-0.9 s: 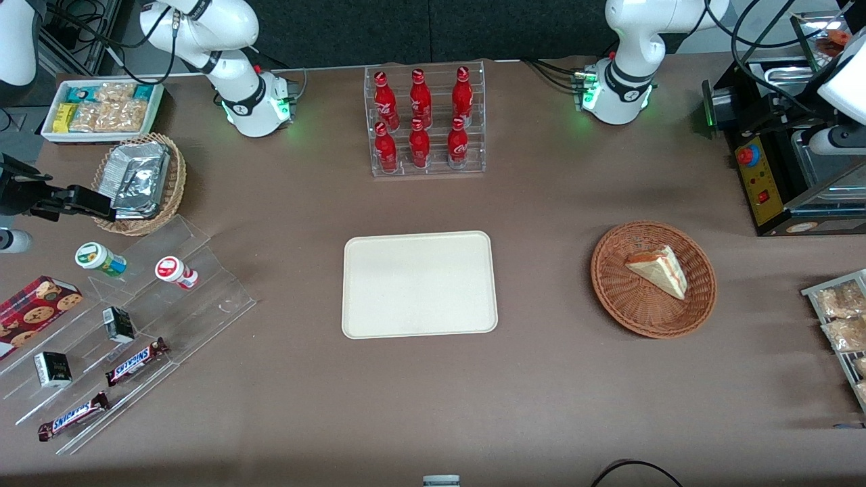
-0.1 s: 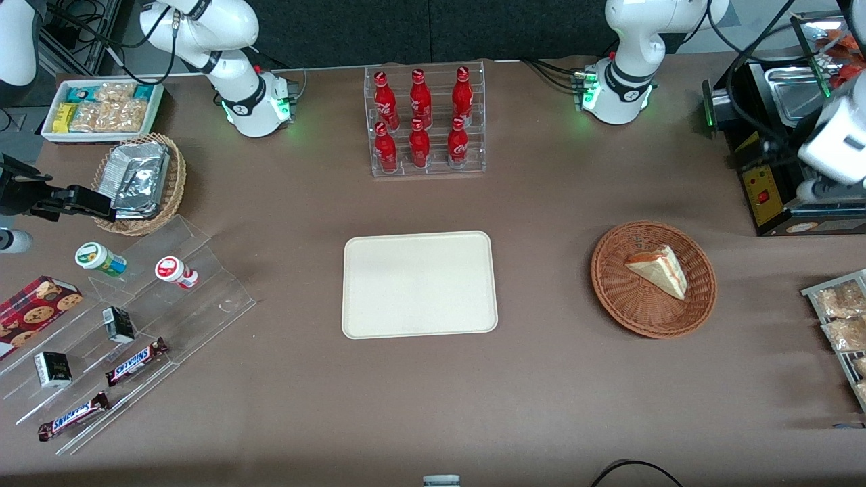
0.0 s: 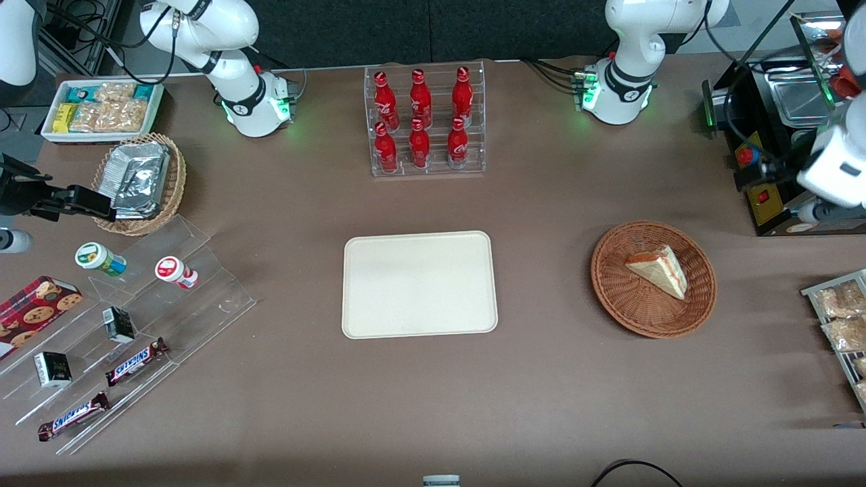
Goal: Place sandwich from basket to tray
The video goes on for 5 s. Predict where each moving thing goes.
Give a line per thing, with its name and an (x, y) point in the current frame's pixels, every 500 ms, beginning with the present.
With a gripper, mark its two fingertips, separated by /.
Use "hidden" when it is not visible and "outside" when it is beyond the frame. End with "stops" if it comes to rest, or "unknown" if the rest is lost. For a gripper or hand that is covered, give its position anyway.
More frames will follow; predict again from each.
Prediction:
triangular sandwich: (659, 271) (659, 271) (659, 271) (659, 271) (659, 271) (659, 271) (659, 271) (659, 271) (659, 271) (628, 270) (591, 270)
gripper: (740, 188)/(796, 176) (731, 227)/(771, 204) (707, 244)/(735, 218) (691, 263)/(710, 235) (678, 275)/(690, 244) (664, 275)/(677, 244) (656, 274)/(670, 243) (654, 271)/(666, 246) (657, 263)/(660, 257) (673, 248)/(677, 242) (641, 234)/(646, 230)

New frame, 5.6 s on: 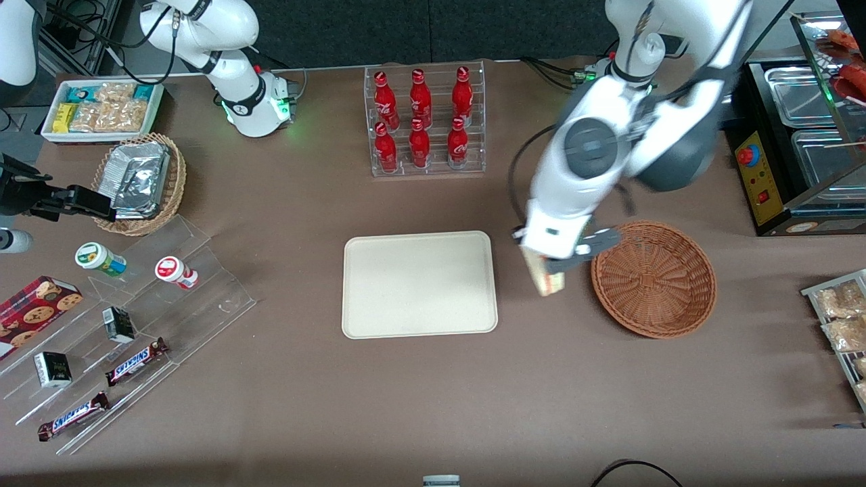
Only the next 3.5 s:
triangular sandwich: (545, 269) (474, 277) (443, 283) stops
gripper: (536, 238)/(541, 235) (457, 251)/(463, 249) (440, 263)/(446, 262) (435, 266)/(450, 263) (433, 269)/(472, 259) (513, 253)/(557, 231) (617, 222)/(667, 198) (694, 193)/(748, 178)

